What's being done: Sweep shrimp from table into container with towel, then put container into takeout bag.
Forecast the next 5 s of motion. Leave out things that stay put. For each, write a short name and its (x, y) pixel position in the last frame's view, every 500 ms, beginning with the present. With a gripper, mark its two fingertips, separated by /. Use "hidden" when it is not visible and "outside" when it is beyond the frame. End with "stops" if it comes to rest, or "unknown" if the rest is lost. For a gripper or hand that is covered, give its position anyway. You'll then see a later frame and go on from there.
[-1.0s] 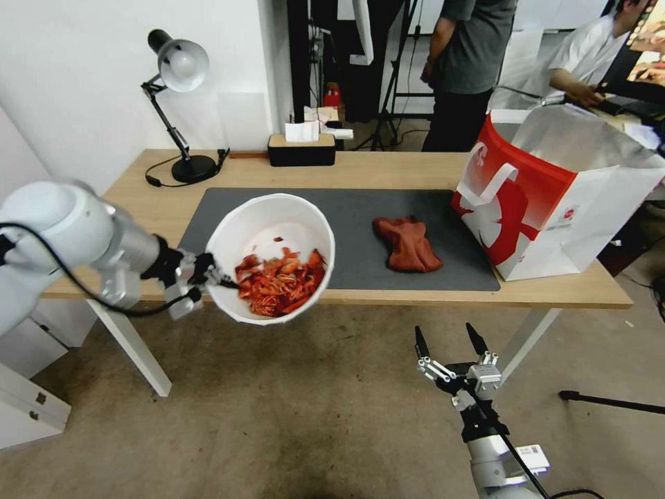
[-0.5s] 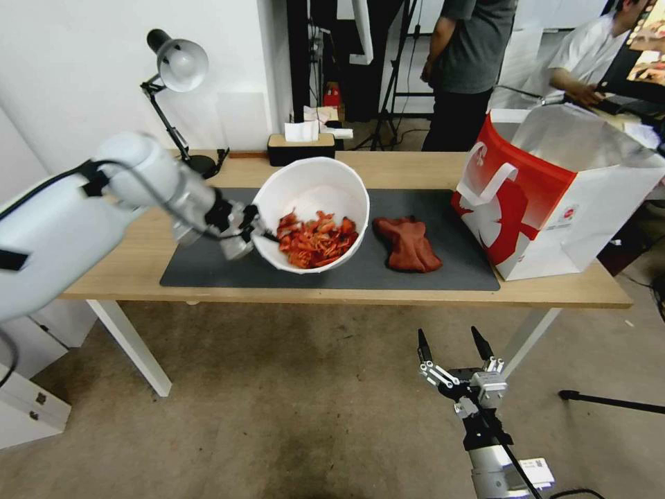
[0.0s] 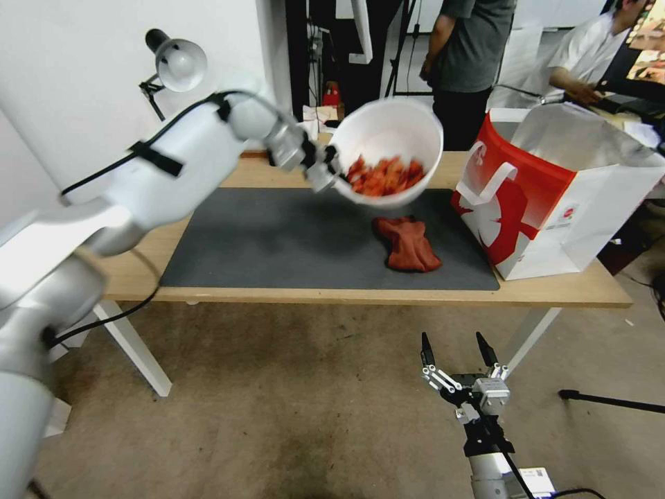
white bowl of shrimp: (386, 152) (440, 112) (495, 72) (539, 61) (550, 71) (543, 90) (549, 118) (552, 143) hidden hidden hidden
robot's left gripper: (350, 181)/(350, 181) (394, 148)/(394, 148) (446, 117)/(446, 117) (495, 127)/(495, 127) (513, 132)/(513, 132) (500, 154)/(500, 154) (501, 155)/(497, 161) (522, 135)/(498, 165) (543, 92)/(509, 148) (515, 55)/(502, 117) (380, 104)/(415, 134)
robot's right gripper: (478, 334)/(426, 335) (475, 339)/(423, 339) (475, 340)/(423, 340) (477, 343)/(424, 344) (474, 344)/(422, 345) (473, 345)/(422, 345) (473, 344)/(421, 344) (470, 345)/(419, 345) (468, 344)/(418, 345) stops

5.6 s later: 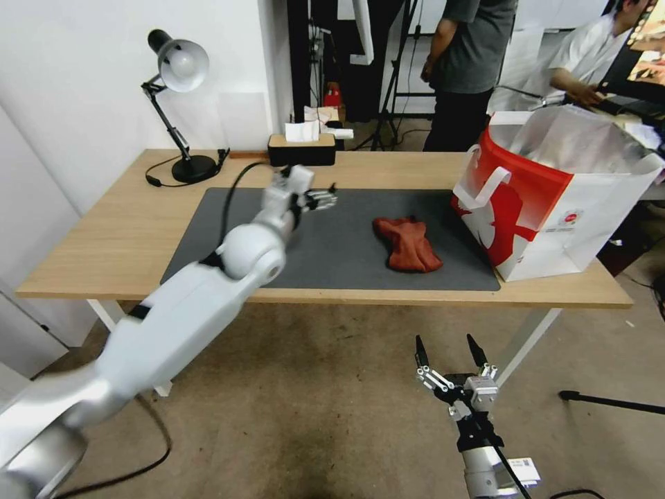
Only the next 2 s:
robot's left gripper: (296, 168)/(335, 183) (227, 207)/(271, 220) (192, 293)/(240, 298) (190, 312)/(238, 316) (193, 311)/(241, 314)
robot's right gripper: (469, 337)/(419, 338) (475, 330)/(424, 331) (482, 317)/(431, 317) (473, 318)/(424, 321) (470, 318)/(422, 322)

